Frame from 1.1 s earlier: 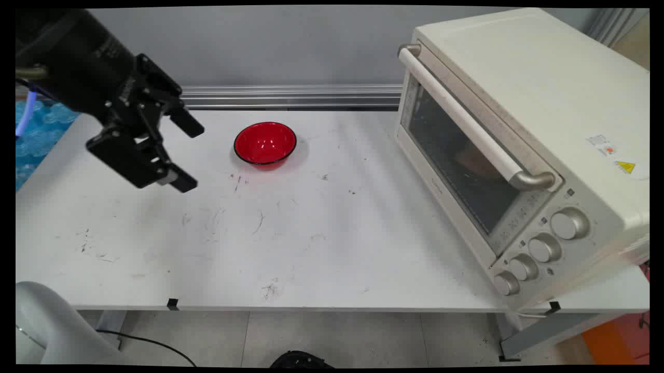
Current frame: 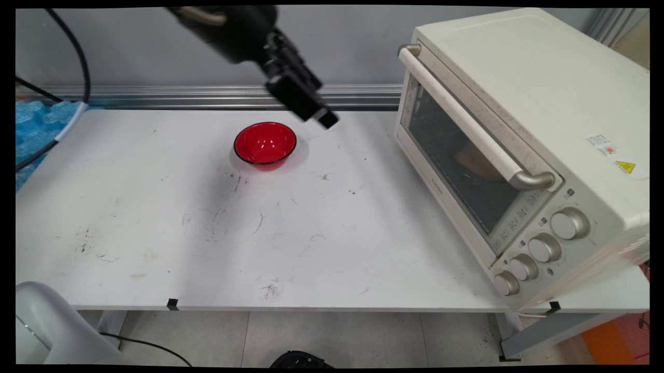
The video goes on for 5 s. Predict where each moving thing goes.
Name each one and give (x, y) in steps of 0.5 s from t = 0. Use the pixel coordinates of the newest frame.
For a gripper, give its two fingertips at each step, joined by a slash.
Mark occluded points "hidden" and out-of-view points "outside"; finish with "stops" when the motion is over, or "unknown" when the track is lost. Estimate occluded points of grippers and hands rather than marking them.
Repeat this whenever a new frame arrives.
oven door with handle: (464, 150) (464, 150) (464, 150) (464, 150) (464, 150) (464, 150) (463, 151) (458, 154) (450, 159) (440, 166) (431, 173)
black robot gripper: (331, 123)/(317, 86) (385, 84)/(368, 59) (420, 66)/(409, 49) (440, 63)/(432, 47) (450, 73)/(441, 57) (457, 85)/(446, 69) (456, 93)/(445, 78) (446, 102)/(436, 86) (433, 112)/(424, 97) (418, 126)/(410, 111) (404, 141)/(397, 125)

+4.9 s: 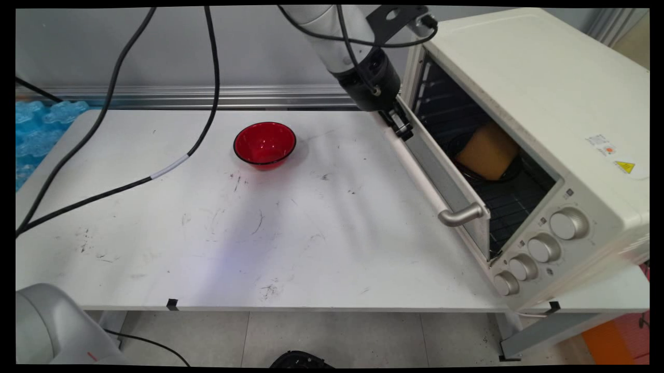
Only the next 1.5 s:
oven door with handle: (434, 171) (424, 179) (416, 187) (409, 193)
black robot gripper: (408, 138)/(400, 121) (392, 150)/(386, 134) (378, 162)/(371, 145) (365, 171)/(360, 155)

